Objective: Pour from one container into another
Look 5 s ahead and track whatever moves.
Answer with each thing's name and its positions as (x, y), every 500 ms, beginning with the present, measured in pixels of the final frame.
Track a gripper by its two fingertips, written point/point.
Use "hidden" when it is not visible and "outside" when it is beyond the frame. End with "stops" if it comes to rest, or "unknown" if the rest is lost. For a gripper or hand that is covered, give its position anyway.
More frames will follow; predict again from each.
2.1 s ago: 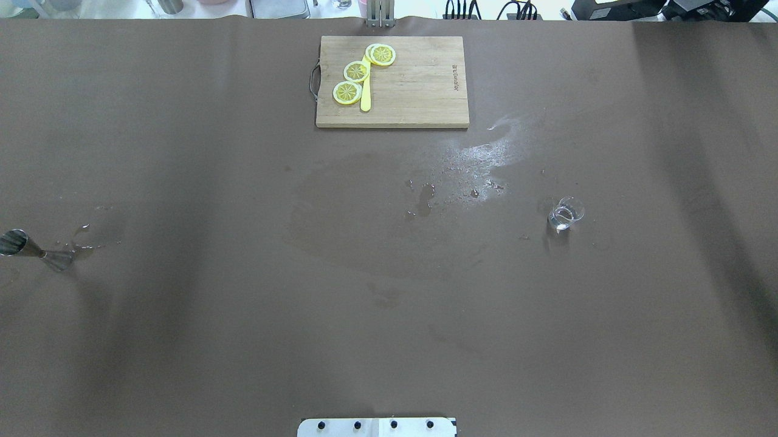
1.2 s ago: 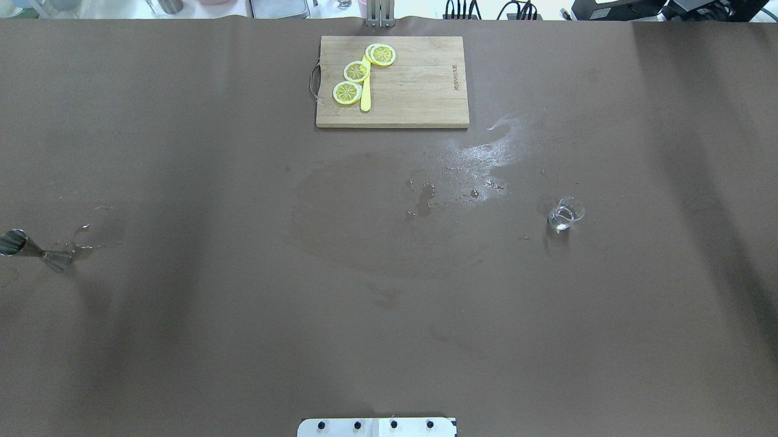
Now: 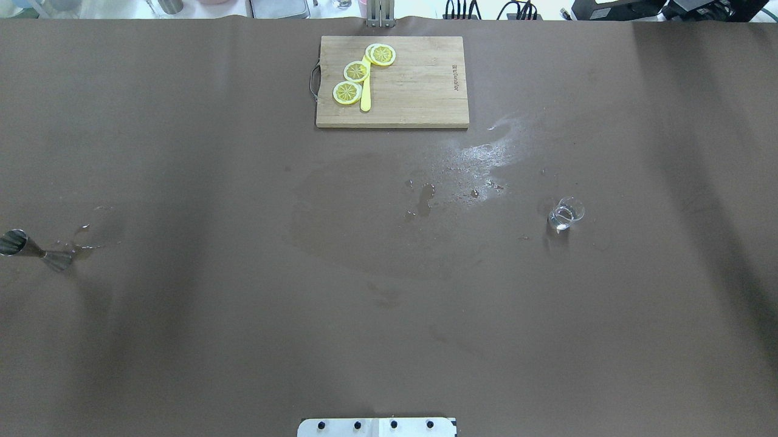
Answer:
robot's left gripper: outside outside outside outside outside outside outside outside outside outside outside/(17, 295)
robot's right gripper: outside outside outside (755, 139)/outside (705, 152)/(731, 126) (671, 172)/(685, 137) (661, 204)/(661, 163) (652, 223)/(643, 180) (626, 233)/(614, 191) (610, 228)/(598, 187) (596, 227)/(583, 187)

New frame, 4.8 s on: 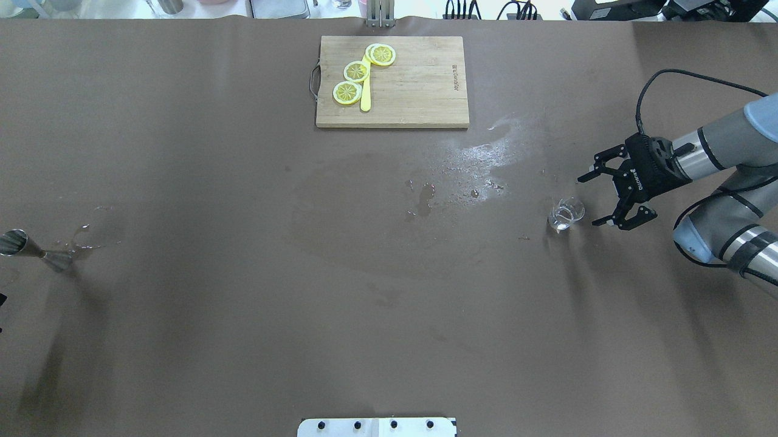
steel double-cone jigger: (36, 251) (36, 251) (36, 251) (36, 251) (36, 251) (38, 250) (49, 243) (92, 216) (178, 165) (243, 111) (290, 78)
small clear glass measuring cup: (565, 215) (565, 215) (565, 215) (565, 215) (565, 215) (566, 211) (572, 199) (589, 166) (588, 123) (583, 92) (586, 77)
robot's left gripper: outside/(6, 289) outside/(27, 295) outside/(35, 285) (0, 274)/(47, 278) (15, 260)/(61, 261) (28, 246)/(64, 244) (53, 238)/(64, 238) (106, 208)/(117, 208) (186, 162)/(198, 164) (263, 101)/(275, 103) (302, 74)/(314, 76)
robot's right gripper: (601, 226)/(588, 186) (590, 229)/(576, 189) (580, 236)/(567, 198) (578, 236)/(567, 205) (575, 235)/(565, 206) (574, 228)/(566, 207) (581, 215)/(575, 194) (595, 182)/(590, 161) (592, 136)/(588, 114) (581, 105)/(580, 82) (587, 88)/(588, 63)

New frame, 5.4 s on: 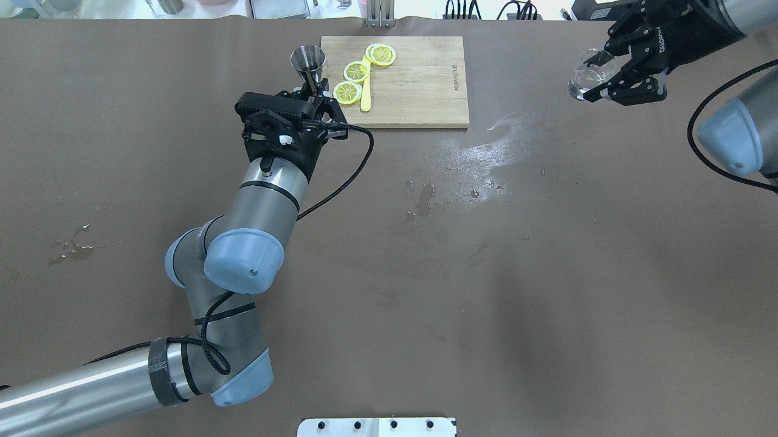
steel double-cone jigger: (312, 75) (344, 92) (383, 99) (397, 103) (395, 101) (393, 97) (394, 92) (386, 98) hidden hidden hidden
small clear glass measuring cup: (592, 78) (581, 74) (541, 58) (503, 53) (471, 50) (456, 42) (442, 32) (434, 35) hidden hidden hidden
robot's left gripper: (320, 79)/(333, 81) (351, 98)/(362, 101) (389, 106)/(400, 109) (402, 112)/(413, 115) (402, 111)/(413, 114) (396, 104)/(407, 108) (398, 99)/(409, 104) (390, 106)/(400, 112) (384, 106)/(395, 112) stops
robot's right gripper: (591, 97)/(591, 70) (581, 92)/(579, 64) (543, 81)/(542, 53) (499, 75)/(498, 47) (482, 77)/(482, 50) (463, 63)/(464, 39) (453, 52)/(455, 27) (448, 59)/(449, 34) (442, 74)/(441, 48) (430, 82)/(429, 57) (425, 88)/(422, 64)

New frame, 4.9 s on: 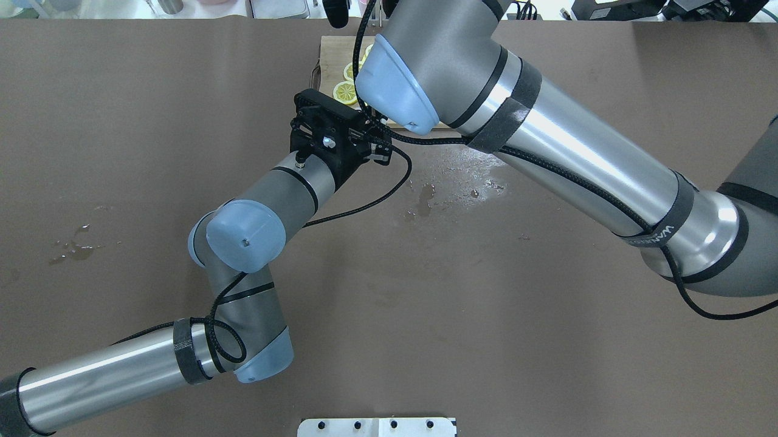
small clear glass measuring cup: hidden hidden hidden hidden hidden hidden hidden hidden hidden (435, 33) (470, 41)
robot's right gripper: (425, 88)/(423, 63) (430, 85)/(425, 61) (430, 79)/(425, 56) (429, 75)/(423, 53) (424, 74)/(419, 54) (433, 70)/(426, 50) (431, 76)/(423, 56) (428, 78)/(420, 58) (423, 72)/(416, 51) (450, 46)/(444, 25) (495, 44)/(487, 21)

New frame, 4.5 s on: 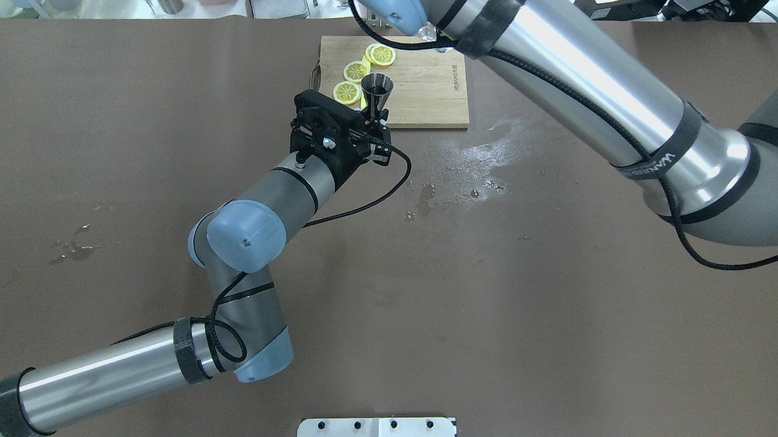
steel double-cone jigger: (377, 98) (377, 98) (376, 97) (362, 86) (339, 73) (262, 62) (177, 73) (101, 90) (25, 106) (19, 139) (34, 177)
small clear glass measuring cup: (435, 33) (472, 42) (507, 53) (529, 88) (551, 120) (573, 133) (588, 137) (593, 142) (597, 147) (600, 153) (602, 159)
robot's left gripper: (383, 106)/(393, 112) (383, 106)/(393, 111) (383, 106)/(393, 112) (382, 106)/(393, 112) (345, 74)/(356, 79) (274, 60)/(284, 64) (187, 77)/(198, 82) (91, 88)/(103, 92) (12, 86)/(26, 88) (8, 123)/(20, 123) (35, 173)/(45, 172)
robot's right gripper: (454, 44)/(447, 23) (497, 45)/(489, 22) (518, 77)/(509, 54) (539, 117)/(530, 93) (558, 142)/(548, 118) (579, 154)/(570, 131) (597, 156)/(588, 134) (603, 159)/(594, 139) (606, 165)/(597, 145) (611, 173)/(601, 154) (612, 178)/(603, 159)

